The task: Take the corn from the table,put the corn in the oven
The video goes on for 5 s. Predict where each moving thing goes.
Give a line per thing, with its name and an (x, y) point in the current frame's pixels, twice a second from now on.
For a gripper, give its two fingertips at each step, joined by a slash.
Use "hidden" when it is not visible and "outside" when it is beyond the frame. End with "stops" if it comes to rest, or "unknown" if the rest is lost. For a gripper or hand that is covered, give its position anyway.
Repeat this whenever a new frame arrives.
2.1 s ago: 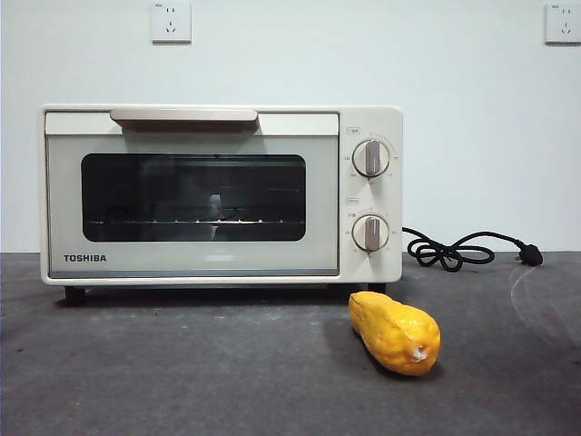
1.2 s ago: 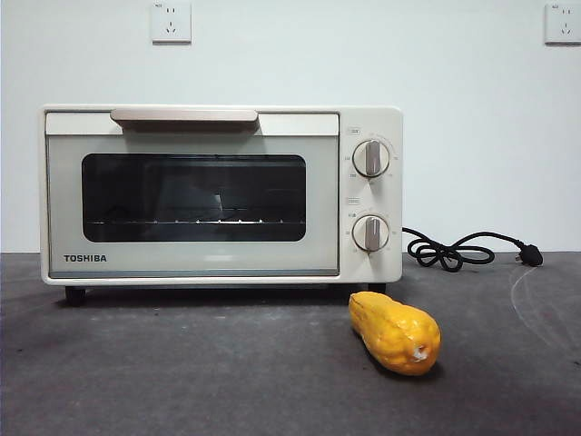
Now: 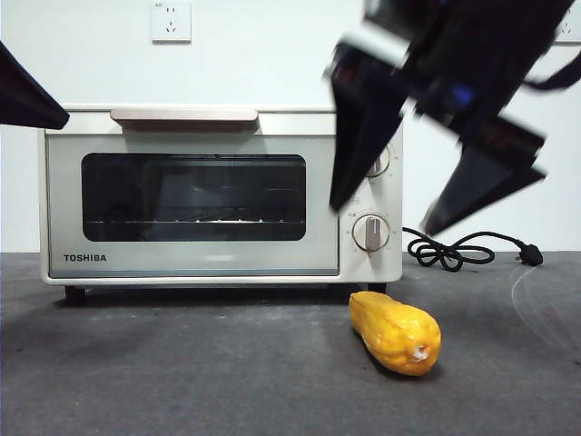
oven door with glass window: (192, 193) (192, 193) (192, 193) (192, 193) (192, 193) (192, 193) (191, 193) (187, 198) (180, 234) (180, 294) (180, 294)
left gripper: (63, 124)/(67, 116) (62, 125)/(66, 118) (88, 84)/(93, 78) (125, 25)/(130, 19) (167, 92)/(171, 87) (175, 109)/(180, 106) (173, 110)/(178, 107) (175, 126)/(181, 121) (131, 186)/(140, 181) outside outside
right gripper: (335, 209)/(428, 232) (347, 347)/(431, 339) outside outside outside outside outside outside outside outside outside

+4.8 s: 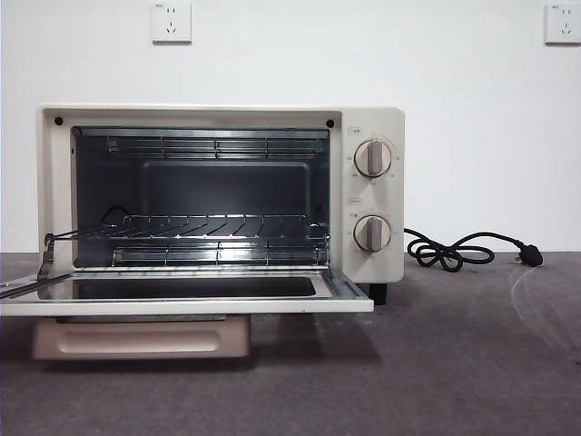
yellow corn cob: hidden (116, 119) (137, 158) (210, 177) (212, 199) (204, 210) (199, 212) stops
right gripper: outside (114, 150)/(127, 114) (121, 195)/(149, 153) (202, 215)/(211, 168) (194, 213)/(170, 176) (141, 176)/(145, 147) outside outside outside outside outside

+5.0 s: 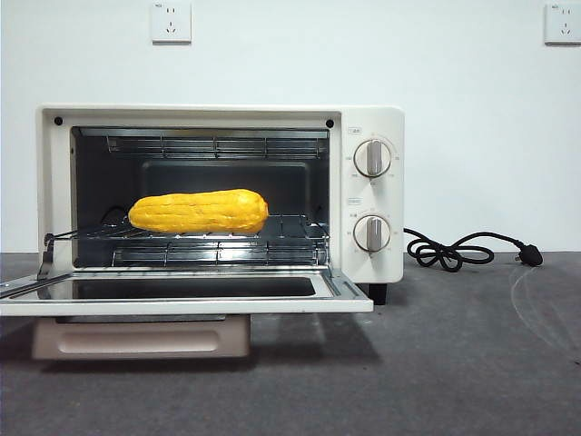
yellow corn cob: (199, 212) (199, 212) (199, 212) (207, 201) (213, 196) (216, 199) stops
oven door with glass window: (180, 294) (180, 294) (180, 294) (183, 261) (188, 213) (194, 193) stops
left gripper: outside outside outside outside (42, 188)/(46, 183) (49, 177)/(53, 172) (58, 160)/(61, 155) (52, 133)/(55, 128) (32, 69)/(36, 64) outside outside

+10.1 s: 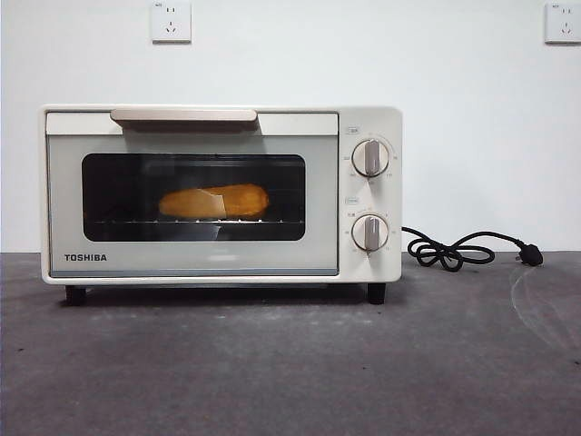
right gripper: outside (476, 3)/(481, 2) (520, 48)/(527, 50) (572, 72)/(576, 154) outside outside outside outside outside outside outside

